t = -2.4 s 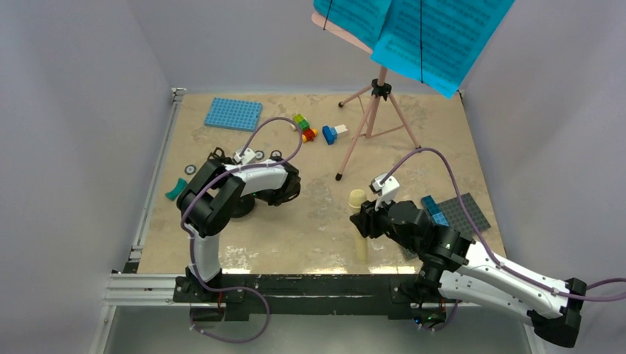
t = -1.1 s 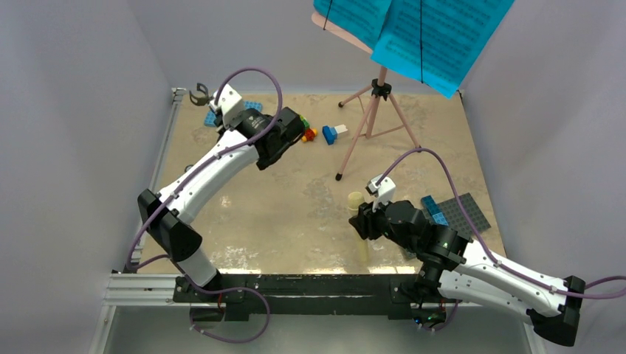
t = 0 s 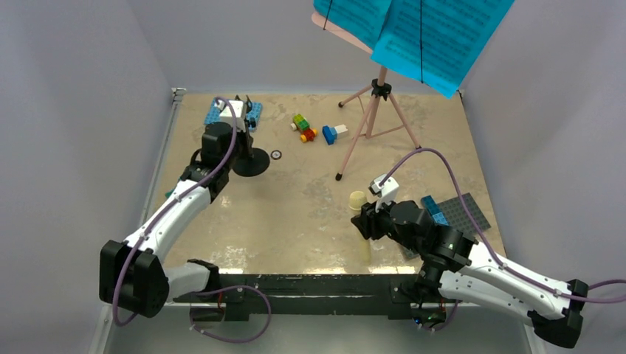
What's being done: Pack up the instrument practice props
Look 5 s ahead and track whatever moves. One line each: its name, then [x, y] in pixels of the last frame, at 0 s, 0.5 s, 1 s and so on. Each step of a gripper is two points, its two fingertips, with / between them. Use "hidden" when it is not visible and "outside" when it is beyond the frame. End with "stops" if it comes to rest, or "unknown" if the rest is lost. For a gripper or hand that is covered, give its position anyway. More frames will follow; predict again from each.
black microphone stand: [249, 140] [214, 138] [203, 137] stops
cream toy microphone: [362, 228] [357, 229] [353, 229] [351, 229] [351, 229] [343, 225] [330, 220] [315, 217] [294, 207] [266, 189] [227, 191]
robot's left gripper: [245, 136]/[250, 137] [210, 128]/[214, 127] [201, 133]/[205, 132] [198, 132]/[203, 131] [195, 137]/[210, 132] [209, 150]/[234, 139] [283, 207]/[297, 212] [306, 213]/[312, 227] [311, 220]/[313, 225] [270, 196]/[277, 195] [229, 201]/[236, 194]
robot's right gripper: [353, 218]/[362, 212] [347, 218]/[356, 212] [343, 219]/[351, 213] [341, 219]/[350, 212] [341, 218]/[350, 212] [334, 216]/[342, 210] [322, 203]/[328, 199] [308, 197]/[312, 195] [301, 199]/[304, 197] [318, 208]/[332, 200] [325, 219]/[341, 211]

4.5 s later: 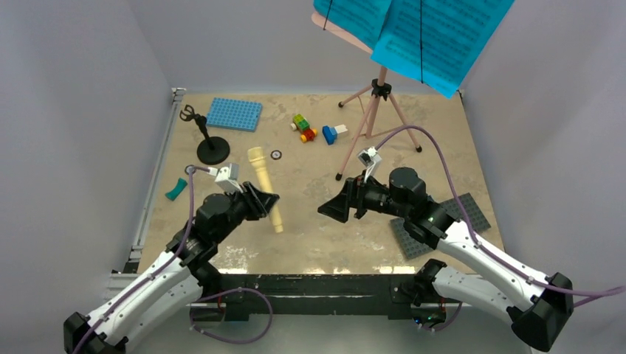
cream toy microphone: [265, 189] [227, 191] [213, 184] [213, 180] stops
pink tripod music stand: [387, 70] [387, 70] [387, 70] [387, 70] [387, 70] [387, 70] [387, 70] [387, 70] [387, 70] [383, 78] [373, 89]
blue sheet of music: [442, 31] [442, 31] [442, 31] [442, 31] [442, 31] [442, 31] [442, 31] [442, 31] [442, 31] [441, 37] [433, 46]
blue sheet of music: [354, 10] [354, 10] [354, 10] [354, 10] [354, 10] [354, 10] [354, 10] [354, 10] [354, 10] [346, 13] [328, 21]
robot's left gripper: [269, 196]/[277, 195] [228, 200]/[235, 194] [214, 191]/[220, 183] [216, 183]/[222, 176] [215, 189]/[224, 177] [209, 185]/[223, 167] [246, 193]/[267, 179] [258, 211]/[276, 205] stops
robot's right gripper: [318, 208]/[332, 200] [325, 219]/[341, 211] [333, 220]/[350, 210] [338, 221]/[356, 210] [345, 222]/[363, 210] [352, 218]/[374, 208] [355, 171]/[380, 173] [347, 142]/[366, 145] [348, 143]/[353, 144] [346, 151]/[349, 151] [337, 169]/[340, 169]

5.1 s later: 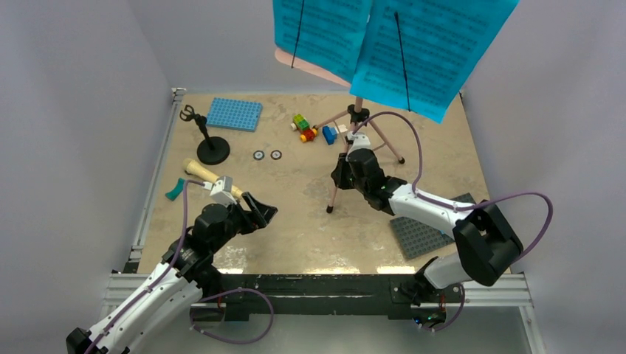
pink tripod music stand: [369, 93] [357, 105] [346, 116] [343, 119] [342, 121] [342, 121] [342, 121] [342, 121] [342, 121] [337, 115] [329, 108]
blue sheet of music: [430, 49] [424, 59] [413, 71] [410, 75] [411, 76] [411, 76] [411, 76] [411, 76] [411, 76] [403, 71] [393, 63]
blue sheet of music: [322, 23] [305, 34] [289, 46] [284, 49] [284, 52] [284, 52] [284, 52] [284, 52] [284, 52] [278, 48] [268, 44]
multicoloured toy brick car: [304, 128] [295, 137] [288, 144] stops
robot's left gripper: [259, 213]/[275, 208] [259, 217]/[276, 212] [259, 218]/[276, 212] [259, 217]/[276, 212] [259, 217]/[277, 212] [268, 181]/[289, 184] [308, 158]/[326, 176] [328, 171]/[341, 184] [327, 166]/[336, 173] [331, 168]/[335, 172] [319, 159]/[323, 161]
robot's right gripper: [333, 174]/[336, 174] [325, 191]/[328, 190] [316, 205]/[320, 204] [313, 211]/[316, 210] [313, 220]/[327, 214] [338, 220]/[357, 212] [357, 224]/[376, 218] [362, 213]/[384, 209] [360, 173]/[382, 173] [352, 159]/[361, 156] [343, 150]/[347, 148]

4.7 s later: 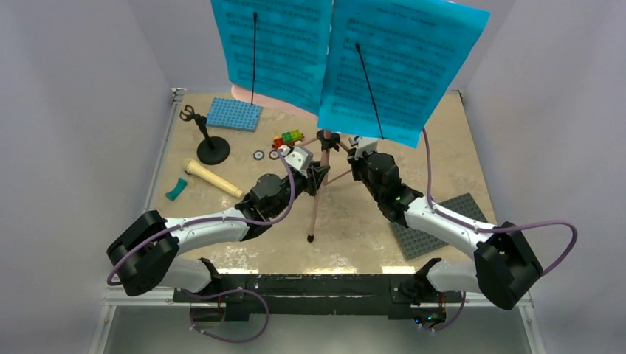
pink tripod music stand: [333, 111] [326, 106] [320, 102] stops
blue sheet of music: [398, 66] [389, 61] [382, 56] stops
blue sheet of music: [274, 45] [264, 44] [255, 43] stops
robot's left gripper: [325, 163]/[329, 166] [315, 157]/[320, 159] [313, 162]/[328, 171] [295, 160]/[318, 173] [277, 167]/[298, 182] [293, 153]/[306, 178] [299, 146]/[313, 171] [293, 144]/[307, 169] [312, 132]/[325, 157] [335, 111]/[350, 131] [345, 94]/[360, 113]
robot's right gripper: [351, 155]/[354, 153] [337, 146]/[343, 143] [340, 147]/[362, 142] [371, 173]/[394, 172] [405, 171]/[429, 167] [410, 147]/[433, 134] [417, 115]/[444, 95] [442, 71]/[475, 59] [421, 108]/[443, 105] [409, 104]/[425, 98] [409, 101]/[416, 97]

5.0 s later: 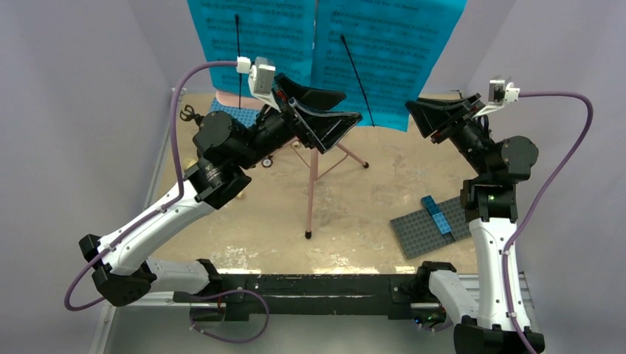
blue sheet of music: [382, 56] [384, 56] [385, 58] [386, 57] [391, 58] [392, 58] [393, 58] [409, 58] [431, 78] [439, 160] [433, 167]
robot's left gripper: [345, 93]/[360, 112] [354, 89]/[369, 105] [360, 85]/[375, 100] [361, 84]/[376, 98] [363, 84]/[376, 95] [362, 80]/[373, 88] [366, 81]/[368, 83] [366, 82]/[366, 82] [357, 84]/[357, 84] [356, 82]/[356, 82] [349, 82]/[364, 92]
robot's right gripper: [409, 101]/[415, 97] [414, 104]/[416, 103] [410, 105]/[416, 101] [409, 100]/[410, 99] [410, 102]/[410, 102] [409, 102]/[409, 102] [410, 100]/[410, 100] [414, 102]/[414, 102] [450, 123]/[450, 122] [491, 156]/[491, 156] [483, 163]/[484, 163]

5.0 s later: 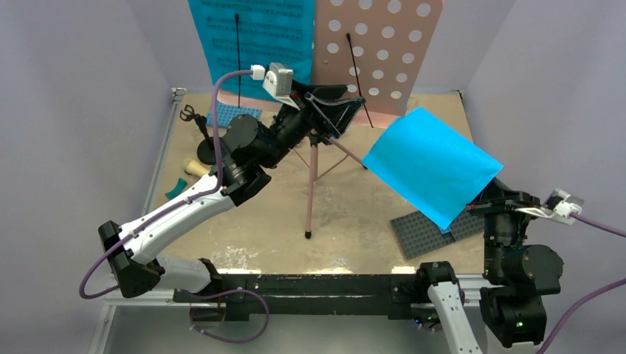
blue sheet of music: [432, 167] [415, 142] [395, 149] [399, 97] [402, 139] stops
robot's left gripper: [346, 85]/[362, 96] [313, 117]/[331, 135] [283, 170]/[297, 180] [280, 187]/[295, 192] [286, 198]/[302, 200] [285, 199]/[301, 201] [277, 202]/[296, 202] [248, 180]/[266, 183] [221, 149]/[246, 160] [202, 110]/[236, 120] [190, 91]/[230, 101]
robot's right gripper: [482, 164]/[482, 164] [443, 168]/[443, 168] [414, 162]/[414, 162] [427, 101]/[427, 101] [414, 156]/[414, 156] [417, 158]/[422, 162] [425, 136]/[436, 146] [395, 158]/[407, 158] [366, 177]/[376, 170] [324, 150]/[343, 137] [282, 112]/[321, 95]

